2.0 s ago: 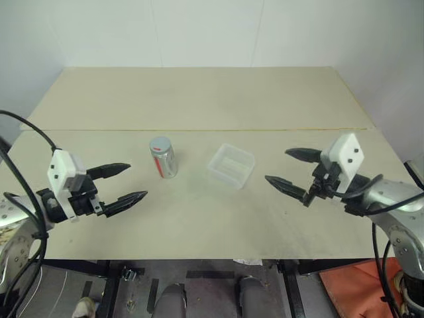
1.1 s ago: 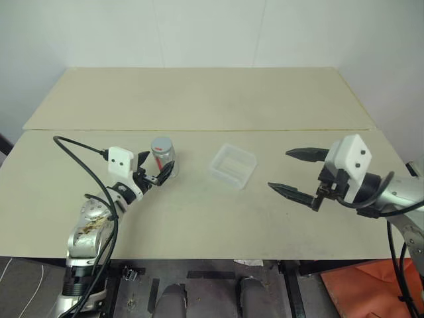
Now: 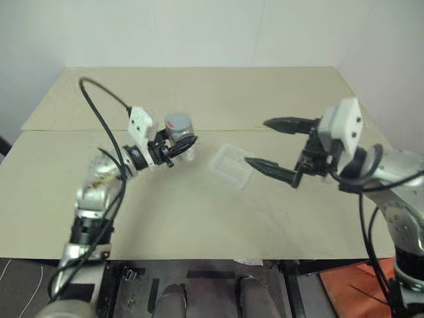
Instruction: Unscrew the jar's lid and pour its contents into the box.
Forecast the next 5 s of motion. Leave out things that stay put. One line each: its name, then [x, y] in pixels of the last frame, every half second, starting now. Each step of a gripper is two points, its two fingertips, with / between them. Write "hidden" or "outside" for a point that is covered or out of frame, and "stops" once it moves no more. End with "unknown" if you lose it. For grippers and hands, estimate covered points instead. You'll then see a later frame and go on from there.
clear jar with silver and red label: [182, 140] [209, 150] [208, 156] [207, 165] [206, 170] [205, 156] [209, 157] [208, 156] [193, 158] [206, 157] [207, 157]
gray lid with red mark: [178, 123] [208, 128] [207, 134] [205, 142] [204, 148] [203, 135] [208, 136] [207, 135] [191, 136] [205, 136] [206, 136]
left gripper: [181, 129]/[197, 137] [217, 135]/[223, 154] [217, 142]/[223, 161] [217, 151]/[221, 173] [216, 156]/[219, 180] [216, 142]/[221, 160] [219, 144]/[225, 162] [219, 142]/[224, 160] [204, 144]/[209, 163] [216, 143]/[222, 161] [217, 143]/[223, 161]
right gripper: [263, 123]/[244, 158] [216, 107]/[199, 138] [205, 118]/[195, 145] [193, 129]/[193, 158] [193, 129]/[200, 166] [231, 110]/[219, 144] [203, 113]/[186, 144] [200, 116]/[185, 144] [241, 107]/[223, 129] [226, 101]/[209, 132] [211, 111]/[195, 141]

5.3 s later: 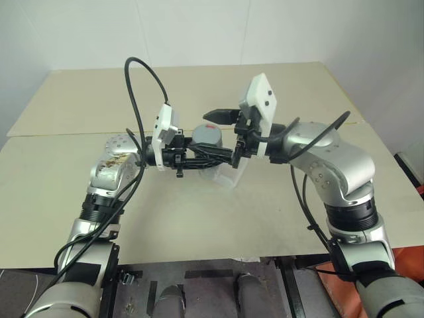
clear jar with silver and red label: [207, 156] [200, 154] [200, 154] [203, 155] [205, 156] [205, 156] [201, 158] [188, 146] [186, 128] [204, 115] [228, 119]
gray lid with red mark: [207, 135] [199, 133] [198, 134] [202, 134] [204, 135] [204, 135] [217, 118] [258, 142] [281, 172] [284, 177] hidden
left gripper: [218, 142]/[223, 161] [211, 140]/[217, 158] [210, 141]/[216, 159] [213, 141]/[219, 160] [215, 142]/[221, 160] [215, 142]/[221, 160] [211, 147]/[217, 165] [196, 137]/[205, 151] [189, 119]/[202, 131] [208, 111]/[220, 111] [236, 120]/[244, 118]
right gripper: [203, 117]/[187, 146] [218, 115]/[202, 144] [234, 115]/[218, 142] [221, 116]/[206, 145] [204, 117]/[189, 148] [201, 120]/[189, 145] [214, 106]/[202, 125] [257, 133]/[245, 144] [280, 164]/[270, 171] [280, 153]/[264, 166] [272, 146]/[254, 164]

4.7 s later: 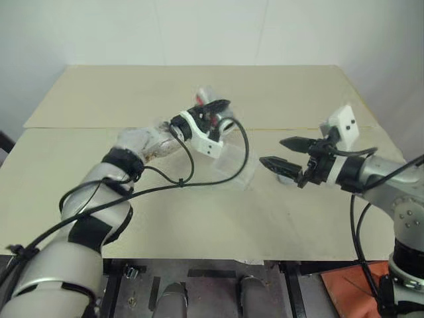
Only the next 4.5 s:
clear jar with silver and red label: [214, 111] [234, 119] [235, 111] [185, 105] [185, 109] [196, 102] [198, 101] [190, 95] [185, 119] [179, 142]
left gripper: [220, 109]/[231, 101] [242, 122]/[250, 121] [244, 111]/[252, 108] [178, 98]/[194, 105] [181, 99]/[192, 110] [197, 100]/[201, 87] [198, 98]/[203, 87] [185, 85]/[201, 97] [179, 111]/[195, 121] [172, 137]/[190, 144]
right gripper: [279, 142]/[259, 159] [270, 148]/[252, 167] [269, 150]/[252, 169] [272, 149]/[255, 169] [272, 148]/[253, 169] [274, 146]/[256, 167] [277, 145]/[258, 166] [278, 142]/[258, 164] [275, 144]/[256, 167] [272, 146]/[253, 170]

